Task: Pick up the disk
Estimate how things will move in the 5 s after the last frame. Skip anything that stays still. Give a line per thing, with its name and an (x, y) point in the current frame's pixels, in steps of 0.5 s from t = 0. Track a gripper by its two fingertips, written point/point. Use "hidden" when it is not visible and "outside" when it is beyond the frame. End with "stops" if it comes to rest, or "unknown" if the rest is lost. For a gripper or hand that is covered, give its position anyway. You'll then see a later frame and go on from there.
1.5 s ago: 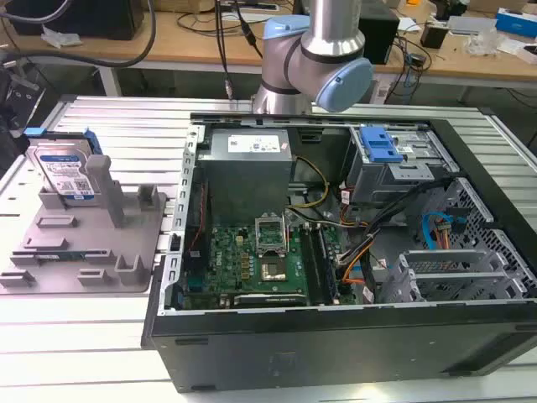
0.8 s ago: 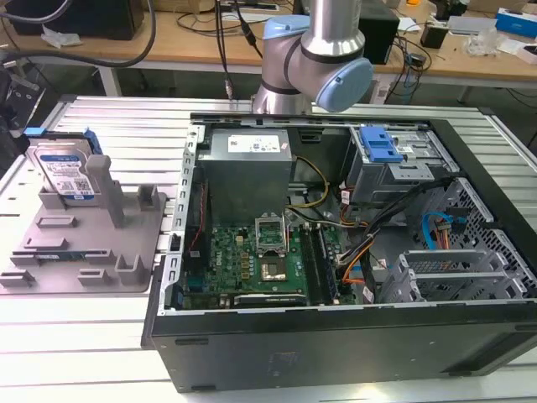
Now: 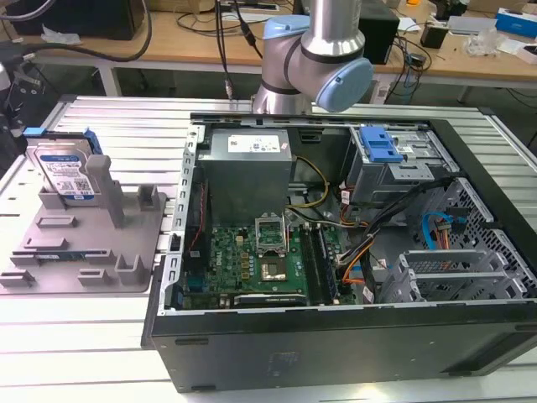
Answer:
gripper: (27, 156)/(26, 156) (26, 156)/(26, 156) (26, 156)/(25, 156) (25, 156)/(25, 157) (24, 157)/(24, 157) (32, 154)/(16, 161) (37, 149)/(8, 165) (37, 148)/(6, 166) (35, 148)/(7, 168) (33, 148)/(9, 169) (31, 148)/(11, 170)

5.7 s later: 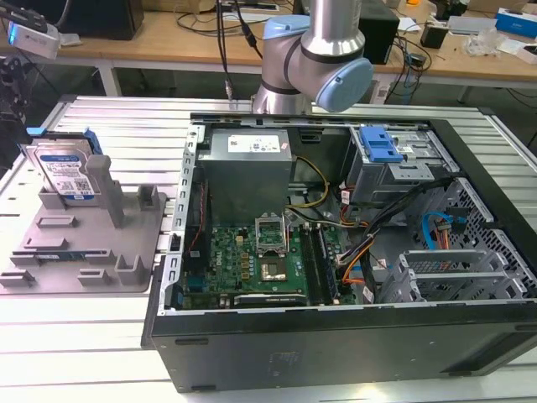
gripper: (29, 149)/(13, 171) (31, 146)/(14, 167) (33, 138)/(16, 158) (36, 128)/(20, 146) (37, 121)/(22, 138) (36, 121)/(21, 138) (37, 122)/(23, 139) (38, 122)/(24, 139) (39, 124)/(25, 142) (40, 126)/(27, 143) (42, 128)/(29, 146)

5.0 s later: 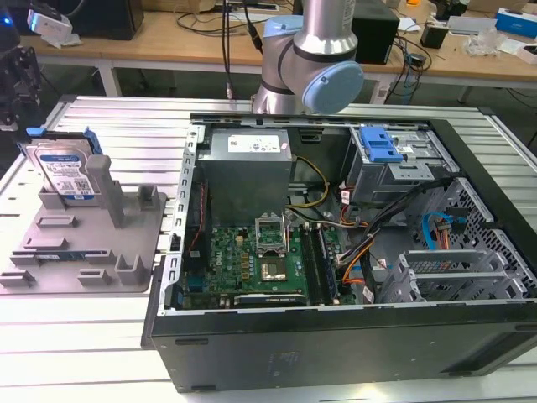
gripper: (42, 128)/(29, 146) (43, 131)/(31, 149) (45, 132)/(33, 150) (46, 134)/(35, 152) (47, 137)/(37, 155) (48, 139)/(38, 157) (49, 141)/(39, 159) (49, 143)/(40, 161) (50, 145)/(41, 163) stops

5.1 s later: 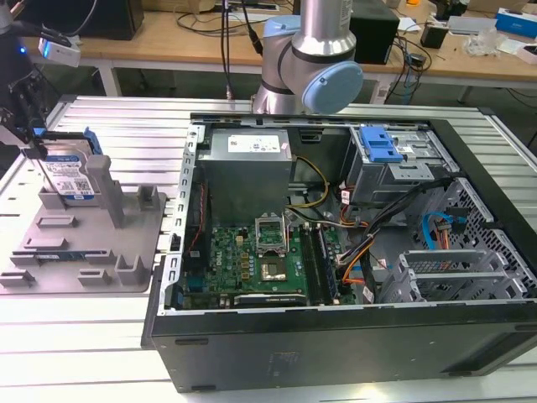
hard disk in blue caddy: (65, 168) (65, 168) (65, 168) (65, 168) (65, 168) (65, 167) (62, 161) (57, 152) (51, 136) (44, 120) (37, 104)
gripper: (50, 150)/(43, 161) (50, 149)/(43, 161) (50, 150)/(43, 161) (49, 150)/(44, 161) (49, 150)/(44, 161) (49, 150)/(44, 161) (47, 146)/(41, 157) (40, 133)/(34, 144) (31, 115)/(24, 125) (20, 94)/(12, 105) (12, 78)/(3, 88)

